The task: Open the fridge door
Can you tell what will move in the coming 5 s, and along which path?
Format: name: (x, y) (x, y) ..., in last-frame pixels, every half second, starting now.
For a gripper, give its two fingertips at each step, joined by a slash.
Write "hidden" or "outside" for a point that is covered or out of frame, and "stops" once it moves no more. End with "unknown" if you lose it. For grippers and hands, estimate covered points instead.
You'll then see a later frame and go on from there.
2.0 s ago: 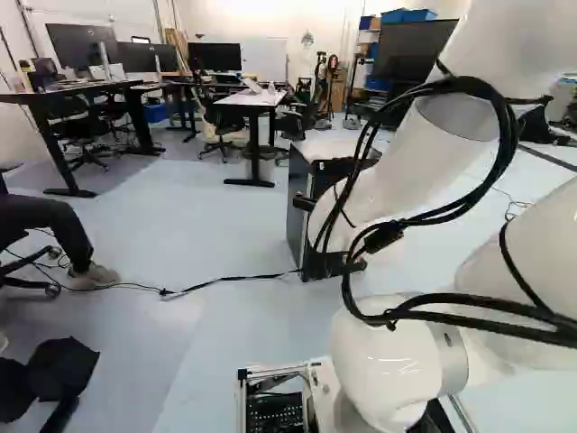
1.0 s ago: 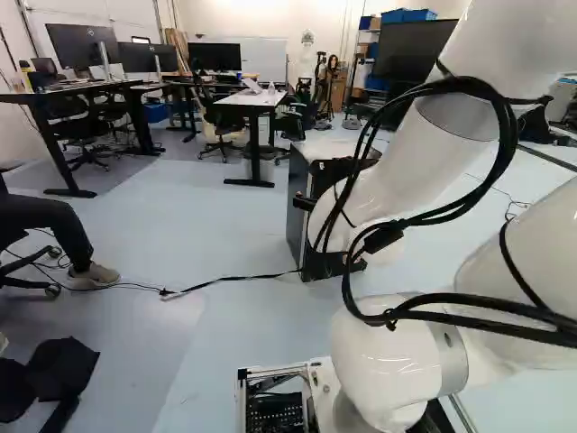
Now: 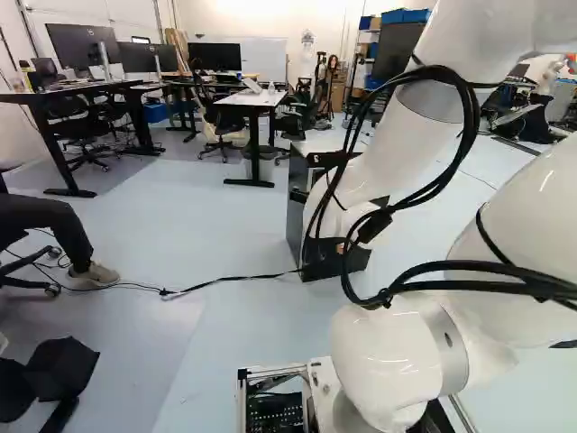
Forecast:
robot gripper: (294, 189)/(360, 193) (291, 186)/(353, 189) (288, 182)/(346, 184) (293, 181)/(349, 181) (298, 181)/(351, 177) (301, 183)/(353, 176) (305, 186)/(354, 175) (308, 186)/(356, 174) (309, 184)/(355, 172) (308, 182)/(352, 170) (307, 181)/(349, 170)

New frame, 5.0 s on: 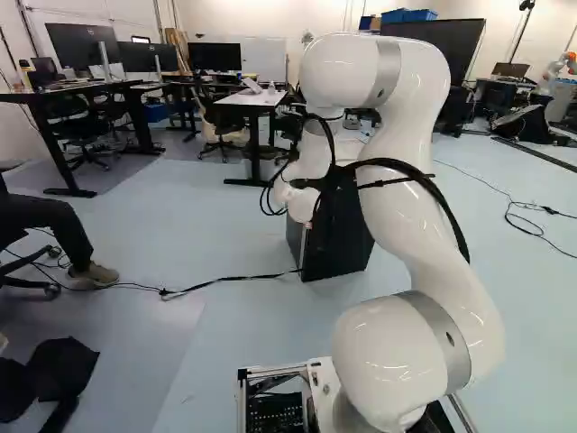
robot gripper: (307, 181)/(349, 170) (307, 180)/(347, 168) (306, 180)/(345, 167) (307, 180)/(342, 166) (311, 182)/(338, 165) (315, 185)/(334, 164) (318, 185)/(332, 163) (320, 185)/(332, 163) (320, 185)/(332, 163) (322, 186)/(332, 164) (324, 188)/(332, 165)

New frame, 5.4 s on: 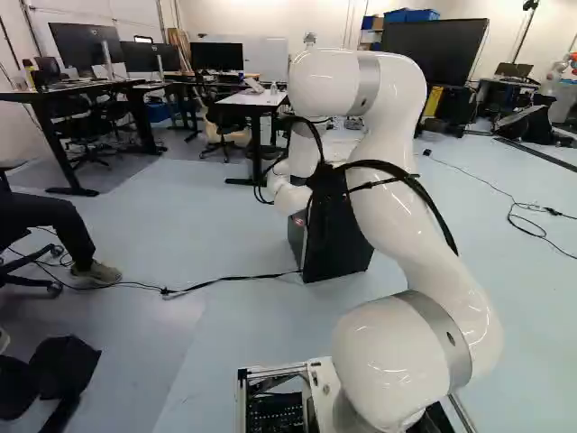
black mini fridge door: (348, 222) (358, 231) (369, 238) (378, 242) (380, 243) (383, 243) (384, 244) (389, 244) (394, 246) stops
long black cable: (166, 291) (167, 291) (169, 291) (173, 293) (176, 293) (177, 293) (177, 294) (182, 295) (186, 296) stops
robot gripper: (326, 189)/(333, 166) (355, 220)/(343, 192) (376, 249)/(356, 217) (387, 265)/(370, 230) (398, 262)/(380, 227) (405, 255)/(389, 223) (409, 251)/(393, 220) (418, 248)/(404, 217) (428, 245)/(416, 214) (430, 245)/(419, 214) (419, 250)/(407, 216)

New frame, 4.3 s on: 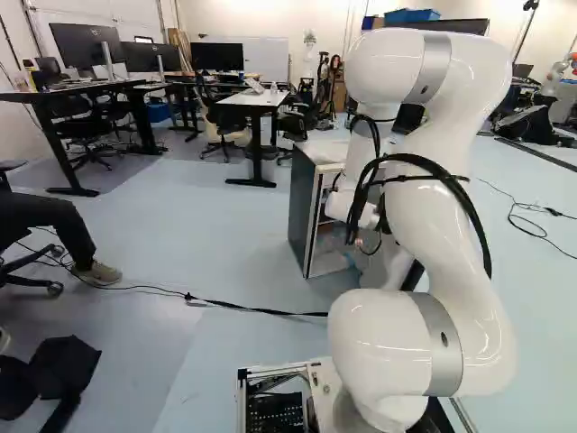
black mini fridge door: (398, 246) (397, 246) (396, 246) (396, 246) (396, 246) (396, 246) (397, 246) (401, 246) (405, 246) (409, 246) (415, 245)
long black cable: (189, 297) (189, 297) (189, 297) (189, 297) (189, 297) (189, 297) (190, 297) (192, 298) (195, 298) (198, 299) (203, 301)
robot gripper: (435, 244)/(424, 213) (423, 248)/(412, 215) (412, 253)/(399, 218) (402, 252)/(389, 217) (397, 234)/(385, 202) (397, 219)/(386, 190) (406, 210)/(396, 183) (418, 210)/(409, 184) (431, 210)/(422, 184) (443, 209)/(433, 185) (451, 207)/(439, 183)

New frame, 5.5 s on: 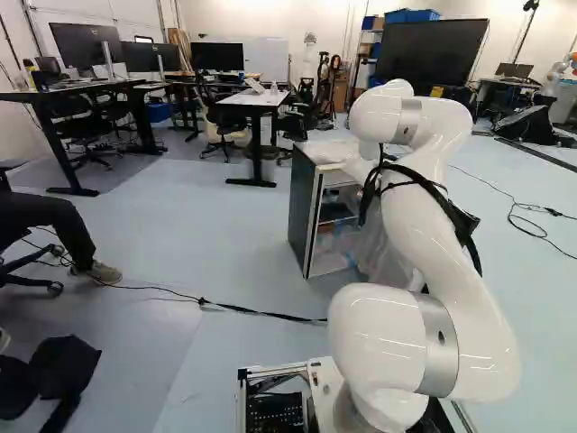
black mini fridge door: (414, 245) (414, 245) (420, 244) (425, 241) (427, 240) (425, 241) (422, 243) stops
long black cable: (203, 301) (203, 301) (207, 302) (216, 305) (220, 307) (217, 307) (214, 307) stops
robot gripper: (446, 204)/(435, 181) (447, 202)/(436, 180) (455, 202)/(443, 180) (464, 203)/(451, 181) (467, 205)/(455, 182) (461, 206)/(450, 182) (450, 206)/(439, 181) (435, 205)/(425, 179) (419, 205)/(409, 179) (406, 208)/(395, 183) (395, 210)/(383, 187)

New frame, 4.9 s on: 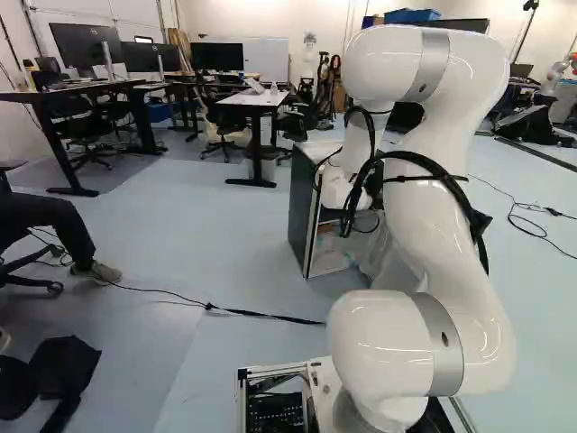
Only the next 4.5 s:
robot gripper: (395, 210)/(383, 187) (395, 210)/(381, 189) (400, 207)/(383, 185) (400, 202)/(370, 178) (398, 197)/(356, 173) (389, 194)/(335, 175) (373, 193)/(321, 182) (344, 194)/(339, 188) (316, 194)/(357, 195) (298, 195)/(368, 198)

